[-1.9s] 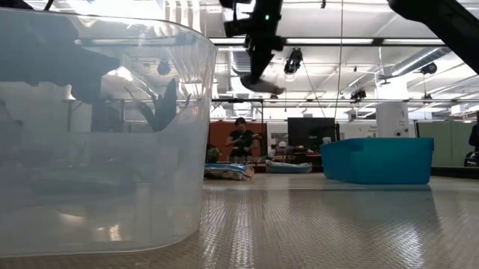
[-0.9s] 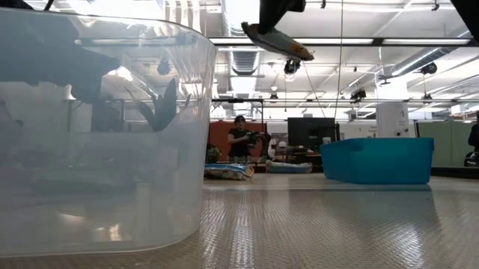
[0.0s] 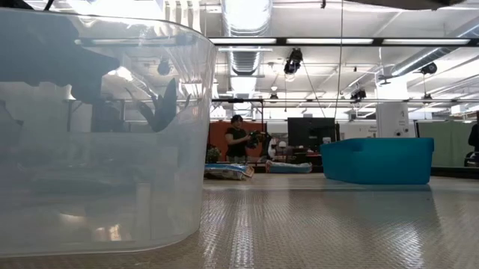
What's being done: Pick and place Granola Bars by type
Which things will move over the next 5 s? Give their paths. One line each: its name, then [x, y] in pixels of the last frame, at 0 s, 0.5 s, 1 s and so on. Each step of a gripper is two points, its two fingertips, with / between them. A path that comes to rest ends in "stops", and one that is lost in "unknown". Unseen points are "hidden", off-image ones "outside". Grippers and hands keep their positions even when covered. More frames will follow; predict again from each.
granola bar with orange-tipped wrapper: [415, 2] [462, 2] hidden hidden hidden hidden hidden hidden hidden hidden hidden

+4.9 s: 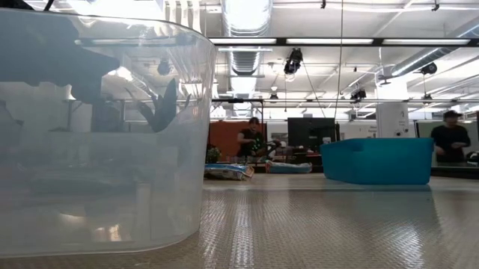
granola bar in blue wrapper: [223, 173] [223, 173] [223, 173] [223, 173] [223, 173] [223, 173] [223, 171] [224, 168] [232, 139] [245, 68] [249, 30]
robot's right gripper: outside outside [203, 57]/[210, 64] [215, 106]/[222, 108] [221, 139]/[227, 139] [229, 161]/[234, 161] [233, 175]/[238, 174] [237, 176]/[239, 176] [247, 140]/[247, 140] [262, 70]/[262, 70] [275, 21]/[275, 22]

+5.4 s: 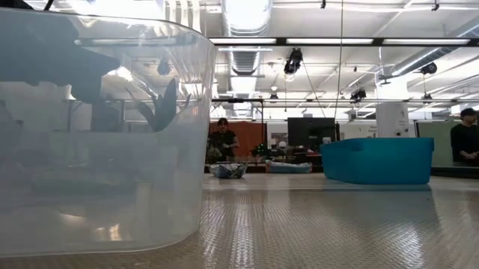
robot's right gripper: outside outside outside outside outside outside outside outside outside outside [363, 68]/[359, 85]

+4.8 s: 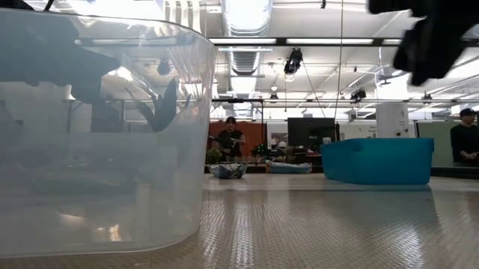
robot's right gripper: [422, 65]/[412, 84] [303, 76]/[304, 90] [222, 52]/[228, 69] [182, 65]/[194, 80] [173, 85]/[183, 97] [175, 113]/[185, 120] [160, 132]/[172, 136] [158, 158]/[170, 161] [164, 178]/[175, 178] [170, 178]/[172, 178] [178, 162]/[179, 162]

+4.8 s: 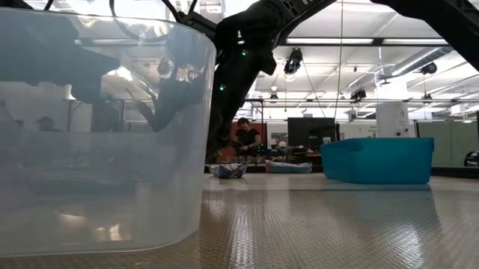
granola bar in green-brown wrapper: hidden [180, 124] [195, 96] [215, 60] [251, 37] [322, 33] [407, 39] [471, 66] hidden hidden hidden
robot's right gripper: [175, 176]/[176, 176] [192, 135]/[193, 136] [200, 86]/[200, 86] [229, 55]/[229, 56] [271, 33]/[272, 33] [339, 25]/[339, 26] [464, 24]/[464, 24] outside outside outside outside

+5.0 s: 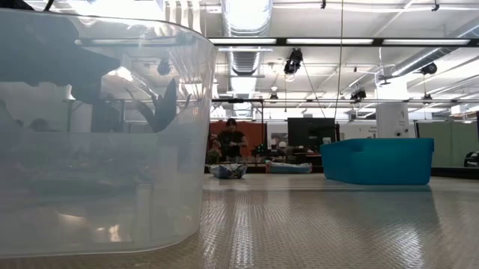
robot's right gripper: outside outside outside outside outside/[409, 5] [291, 19]/[291, 35] [266, 49]/[268, 56] [267, 79]/[268, 82] [267, 103]/[270, 104] [277, 131]/[279, 131] [282, 151]/[284, 151]

